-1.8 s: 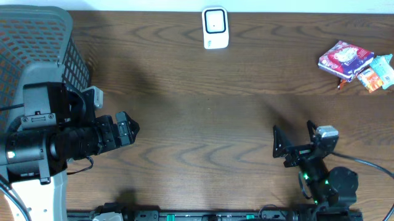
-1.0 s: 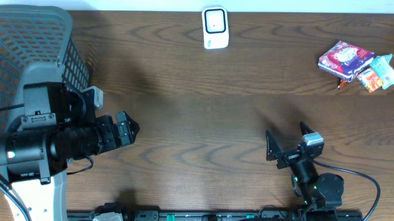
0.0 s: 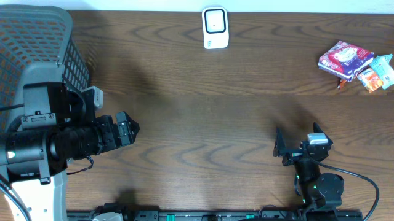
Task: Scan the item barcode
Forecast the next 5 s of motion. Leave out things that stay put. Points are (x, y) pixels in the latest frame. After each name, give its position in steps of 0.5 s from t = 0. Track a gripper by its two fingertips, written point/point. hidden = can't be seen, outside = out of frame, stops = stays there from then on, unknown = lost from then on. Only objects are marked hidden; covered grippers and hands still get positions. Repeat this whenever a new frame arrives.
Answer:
robot's left gripper: (104, 137)/(137, 127) (104, 137)/(137, 127) (104, 137)/(137, 127) (104, 137)/(137, 127) (104, 137)/(137, 127) (104, 137)/(137, 127) (103, 137)/(136, 127) (99, 133)/(132, 123) (118, 124)/(152, 134) (119, 143)/(152, 156) (122, 129)/(155, 146)

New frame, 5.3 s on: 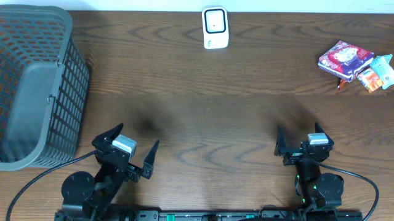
robot's left gripper: (124, 124)/(157, 141) (122, 119)/(155, 133) (118, 118)/(150, 126) (113, 117)/(146, 123) (115, 124)/(144, 126) (113, 125)/(143, 126) (108, 125)/(140, 126) (107, 125)/(139, 126) stops

